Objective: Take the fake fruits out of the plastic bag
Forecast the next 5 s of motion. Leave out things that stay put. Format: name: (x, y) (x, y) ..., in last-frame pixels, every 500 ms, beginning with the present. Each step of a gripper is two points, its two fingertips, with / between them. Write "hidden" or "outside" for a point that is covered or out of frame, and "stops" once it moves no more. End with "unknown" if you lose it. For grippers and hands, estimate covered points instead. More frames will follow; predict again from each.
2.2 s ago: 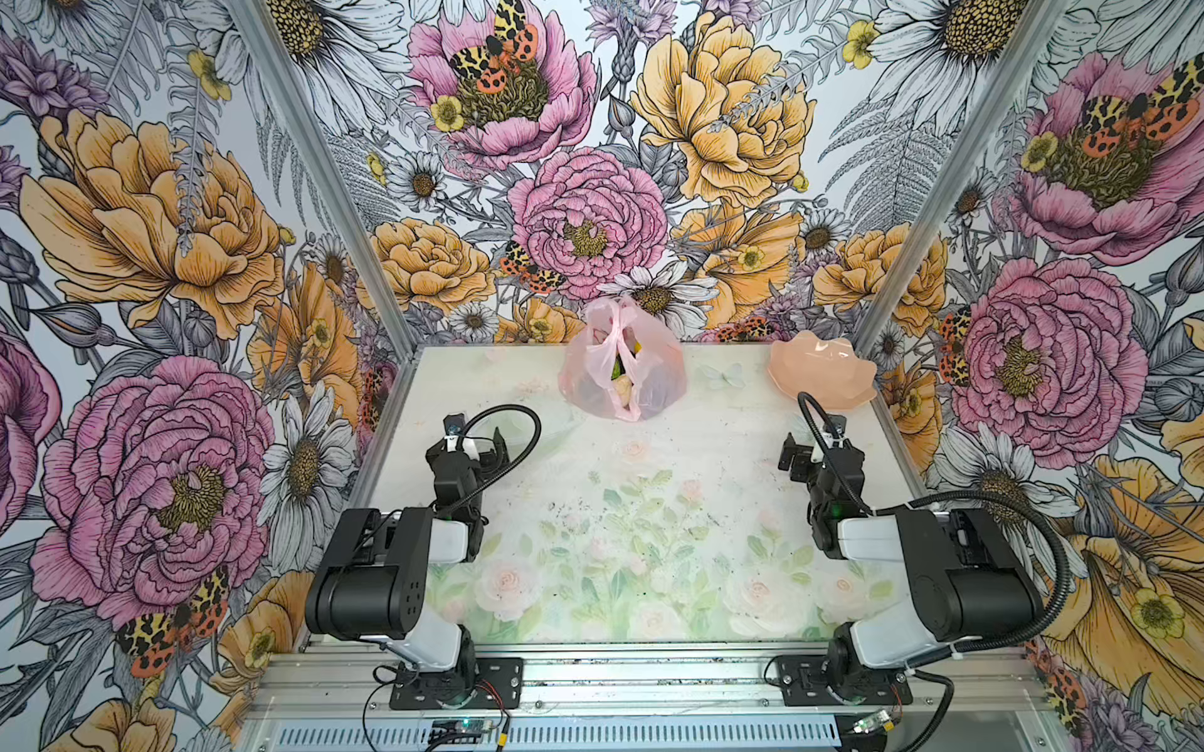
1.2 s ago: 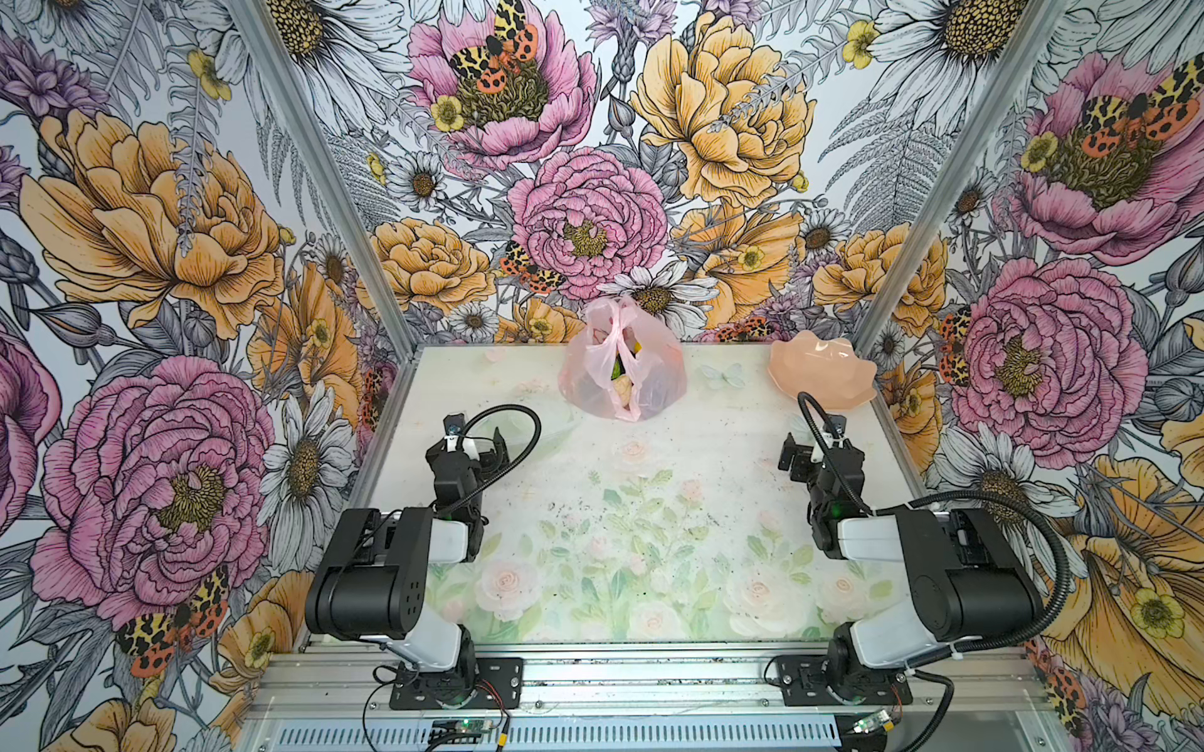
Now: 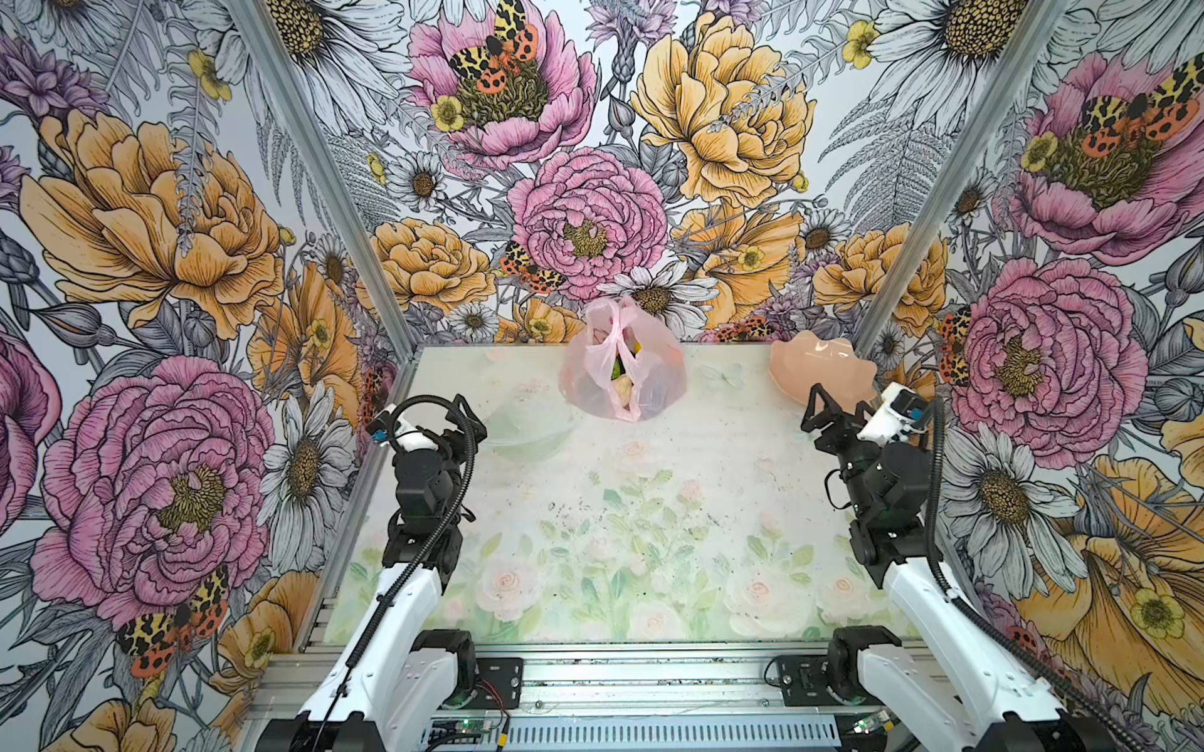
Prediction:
pink plastic bag: (623, 365) (623, 365) (623, 365) (625, 365) (591, 408) (579, 472) (583, 495) (586, 489) (589, 489) (587, 494) (593, 483)
robot's left gripper: (423, 425)/(463, 398) (553, 365)/(601, 361) (602, 323)/(643, 322) (614, 334)/(614, 334) (586, 304)/(587, 303) (613, 391)/(627, 390) (596, 419)/(644, 418) (583, 428)/(635, 426) (580, 429)/(635, 428) (593, 430)/(648, 429) (613, 405)/(674, 424)
robot's right gripper: (816, 386)/(859, 404) (803, 414)/(832, 434) (769, 437)/(804, 448) (765, 443)/(802, 456) (771, 444)/(810, 460) (758, 437)/(799, 446) (665, 461)/(704, 434) (640, 457)/(670, 427) (635, 457)/(660, 430) (652, 413)/(653, 412) (673, 394)/(674, 394)

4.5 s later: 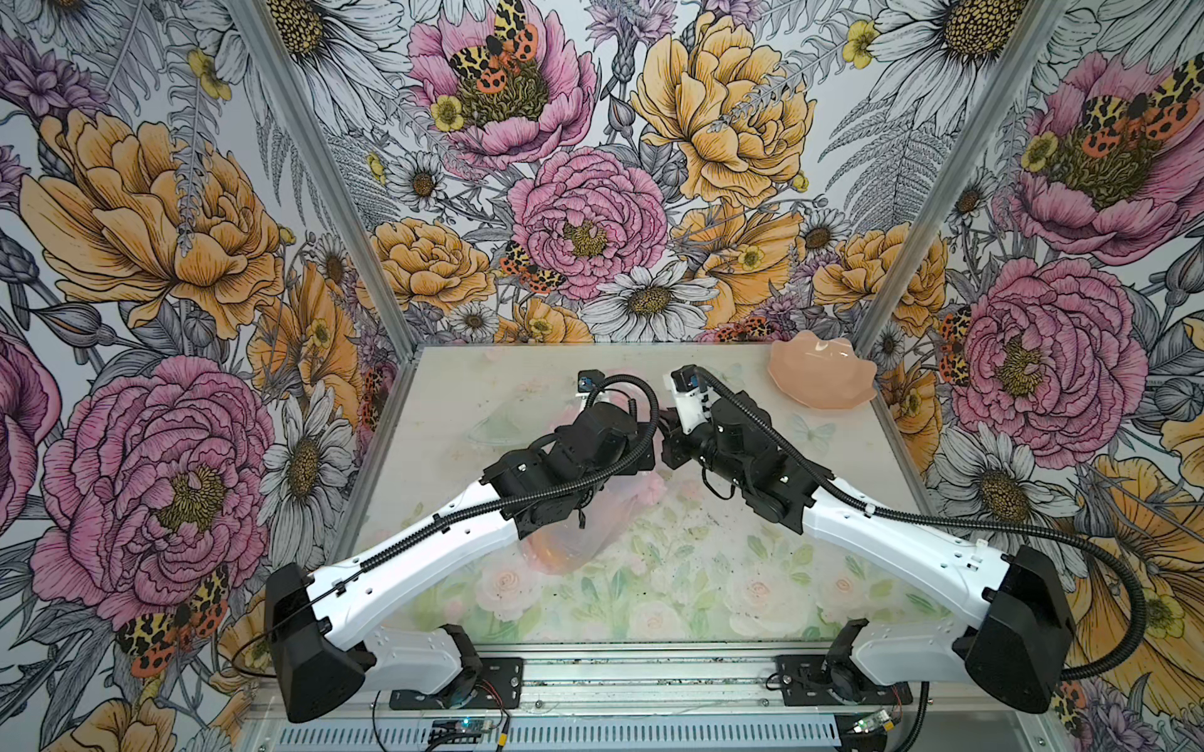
pink plastic bag: (587, 494) (593, 483) (597, 475) (594, 477) (594, 478) (593, 478) (608, 465) (604, 461) (601, 453) (602, 435) (609, 443)
dark grape bunch: hidden hidden (618, 461) (615, 461) (615, 459) (609, 453) (588, 438) hidden hidden (585, 410) (586, 421)
small orange fruit: hidden hidden (618, 442) (619, 445) (619, 444) (614, 440) (596, 427) (583, 422) (577, 420) hidden hidden
robot's left gripper: (593, 430)/(648, 429) (613, 405)/(674, 424) (593, 353)/(642, 374) (612, 361)/(653, 396) (612, 362)/(648, 398) (629, 360)/(641, 370) (600, 321)/(601, 321) (553, 326)/(554, 326) (540, 328)/(541, 328) (502, 329)/(503, 329) (520, 474)/(521, 474)
robot's right gripper: (652, 413)/(653, 412) (673, 394)/(674, 394) (662, 390)/(663, 389) (655, 386)/(656, 385) (651, 385)/(652, 384) (643, 380)/(643, 380) (636, 343)/(667, 332) (610, 401)/(662, 386) (598, 387)/(630, 381) (658, 317)/(659, 317) (705, 448)/(706, 448)

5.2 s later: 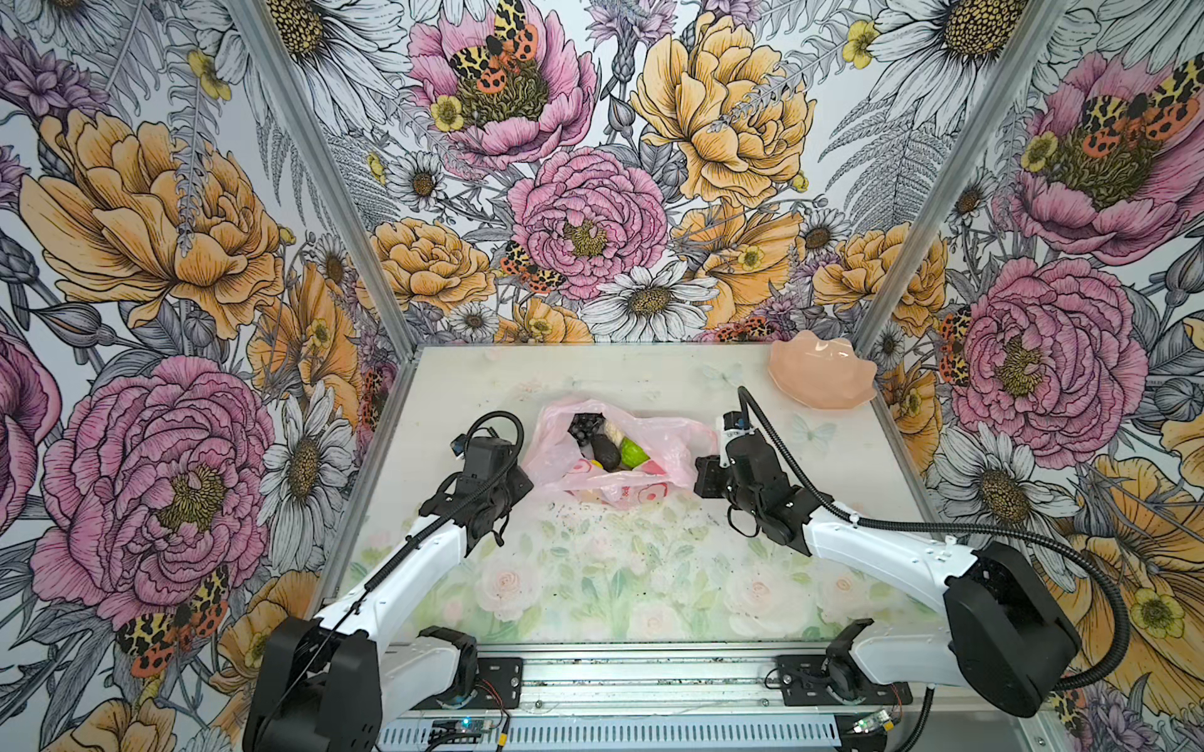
pink plastic bag: (613, 453) (603, 454) (608, 458) (613, 460) (622, 456) (625, 455) (626, 459) (626, 460) (626, 460) (626, 459) (626, 477)
dark grape bunch: (587, 429) (587, 423) hidden hidden (583, 431) (581, 431) (585, 431) (585, 432) (586, 436) (591, 440) (605, 447)
small orange fruit: hidden hidden hidden hidden (555, 431) hidden hidden hidden hidden hidden (577, 444)
beige pear: (611, 432) (611, 431) hidden hidden (613, 434) (609, 436) (609, 436) (611, 434) (611, 434) (620, 437) (641, 453)
yellow lemon: (596, 468) (595, 468) (595, 468) hidden (589, 485) (589, 487) hidden hidden hidden hidden (589, 501)
robot's left gripper: (512, 482)/(517, 478) (475, 448)/(522, 425) (536, 449)/(584, 438) (556, 449)/(580, 444) (536, 445)/(537, 445) (535, 443)/(536, 443) (555, 450)/(555, 450) (550, 456)/(551, 456) (548, 464)/(549, 464) (549, 466)/(549, 465) (529, 448)/(530, 448)
robot's right gripper: (697, 462)/(698, 462) (681, 467)/(682, 467) (685, 466)/(686, 466) (686, 466)/(687, 466) (722, 445)/(723, 445) (714, 452)/(733, 453) (705, 424)/(750, 412) (634, 469)/(662, 451) (635, 439)/(673, 422) (649, 424)/(657, 421) (665, 443)/(666, 442)

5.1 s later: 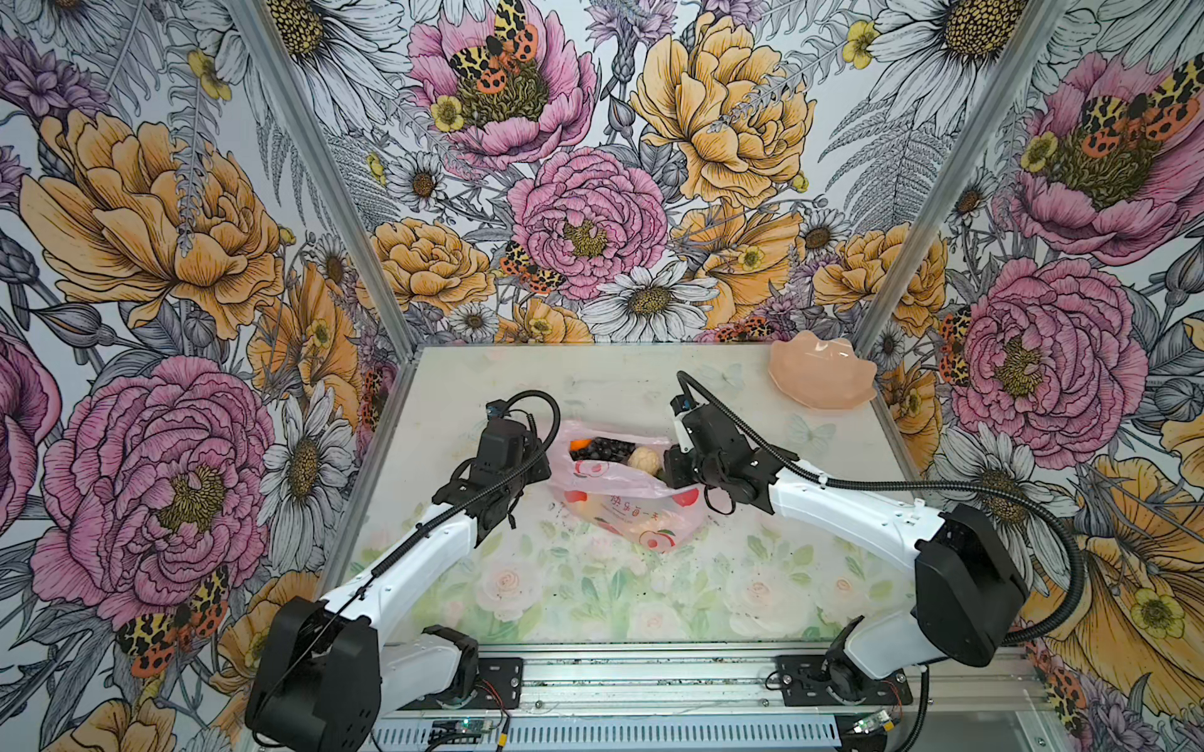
pink plastic bag: (625, 485) (626, 487) (634, 483) (634, 473) (634, 463) (635, 461) (642, 459) (636, 464) (630, 466) stops
dark grape bunch: (608, 451) (606, 457) (608, 464) (607, 458) (606, 451) (606, 449) (607, 449) (608, 451) (602, 464) (585, 470) (590, 470)
robot's left gripper: (535, 449)/(535, 449) (527, 469)/(571, 454) (547, 500)/(548, 500) (552, 517)/(553, 517) (594, 502)/(595, 502) (595, 504)/(596, 504) (573, 514)/(594, 512) (538, 465)/(587, 459) (529, 466)/(532, 465) (525, 465)/(525, 464) (524, 462)/(544, 453)
robot's right gripper: (665, 458)/(666, 457) (650, 463)/(651, 463) (676, 424)/(677, 424) (669, 393)/(673, 394) (675, 398)/(716, 392) (664, 455)/(703, 445) (695, 429)/(696, 429) (691, 430)/(692, 431) (697, 419)/(698, 420) (691, 427)/(691, 427) (687, 414)/(706, 422)

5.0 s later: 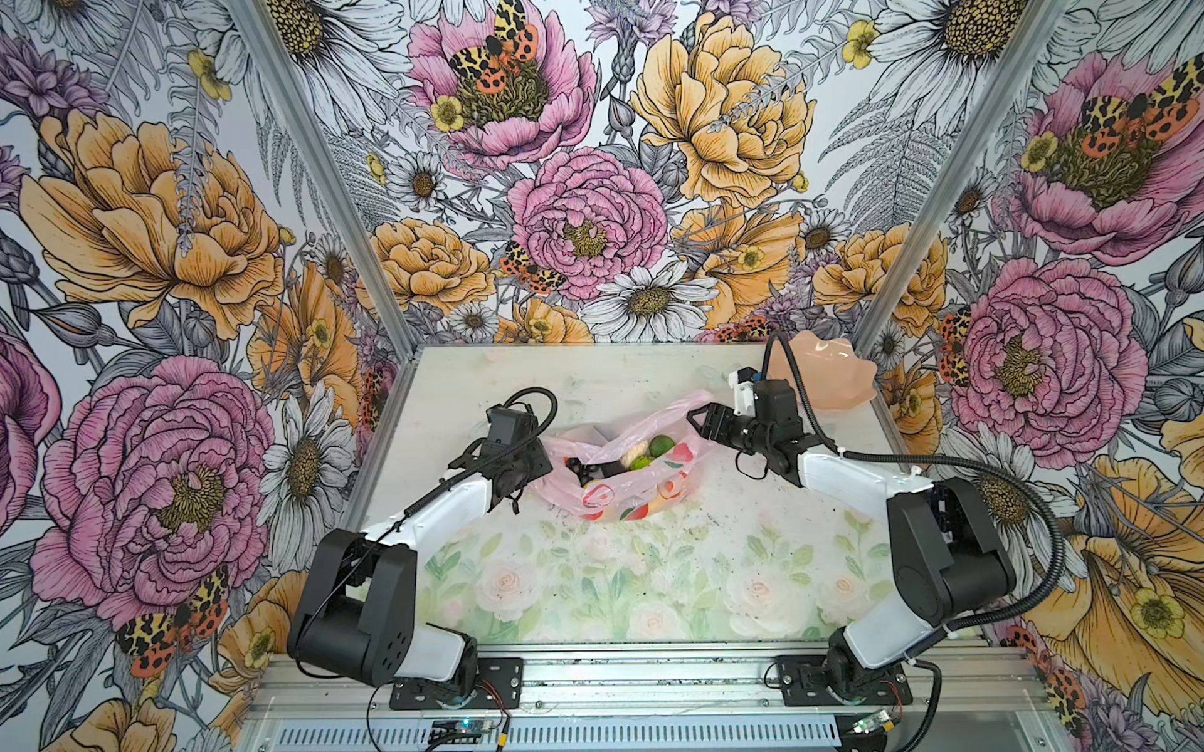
pink plastic bag: (623, 464) (625, 464) (637, 467) (647, 475) stops
bright green fruit: (641, 466) (641, 464) (648, 469) (661, 476) (669, 481) (668, 479) hidden hidden (666, 479) stops
dark avocado: (613, 472) (613, 470) (621, 478) (632, 483) (640, 487) (640, 487) hidden (632, 483) stops
dark green lime: (660, 446) (660, 446) (665, 452) (676, 462) (684, 470) (683, 468) hidden hidden (677, 462) (675, 461) hidden
yellow-orange mango: hidden hidden (683, 456) (692, 469) (697, 479) (694, 479) hidden hidden (698, 475) (698, 472) hidden
robot's left gripper: (522, 465)/(544, 455) (521, 481)/(556, 465) (545, 511)/(564, 504) (535, 523)/(569, 515) (538, 493)/(576, 490) (540, 489)/(577, 485) (541, 486)/(578, 481) (538, 492)/(575, 485) (538, 502)/(573, 495) (555, 491)/(578, 489) (563, 490)/(583, 489)
robot's right gripper: (688, 415)/(709, 423) (678, 438)/(710, 442) (695, 454)/(701, 455) (721, 494)/(722, 494) (726, 487)/(742, 487) (694, 460)/(742, 444) (646, 481)/(682, 447) (647, 469)/(678, 440) (654, 415)/(670, 408) (641, 416)/(679, 402) (656, 461)/(698, 444)

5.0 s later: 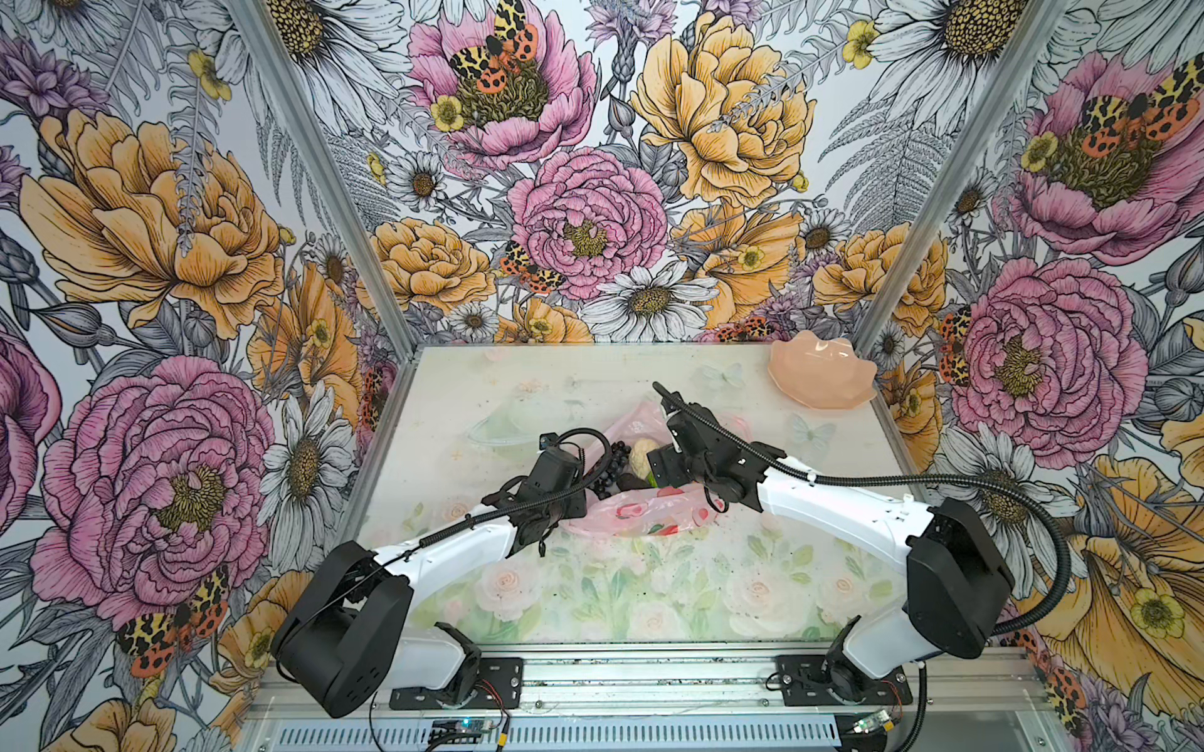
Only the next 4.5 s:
pink plastic bag: (655, 476) (662, 474) (662, 483) (638, 464) (630, 456) (634, 454) (635, 455) (630, 457) stops
dark grape bunch: (608, 470) (608, 474) (611, 476) (587, 460) (581, 458) (586, 465) (587, 471) (583, 470) (579, 464) (578, 461)
bright green fruit: (664, 478) (662, 481) (666, 481) (639, 460) (629, 450) stops
beige pear: (645, 457) (645, 457) (645, 457) (616, 441) (604, 434) stops
yellow lemon: hidden (621, 504) (625, 506) (602, 488) (598, 482) (606, 484) stops
dark avocado: (632, 483) (634, 487) (636, 487) (610, 469) stops
dark green lime: hidden hidden (675, 462) hidden hidden hidden hidden (641, 437) (640, 436) hidden
robot's left gripper: (563, 491)/(582, 489) (568, 496)/(585, 496) (569, 499)/(584, 499) (532, 485)/(540, 483) (568, 505)/(581, 505) (566, 504)/(584, 505) (560, 500)/(587, 500) (551, 489)/(585, 483) (537, 493)/(546, 491) (539, 491)/(542, 490)
robot's right gripper: (655, 457)/(697, 440) (673, 523)/(716, 501) (687, 537)/(732, 521) (652, 492)/(695, 478) (669, 499)/(712, 483) (630, 457)/(675, 444) (636, 496)/(677, 480) (645, 518)/(686, 501) (641, 495)/(680, 480) (646, 499)/(689, 480)

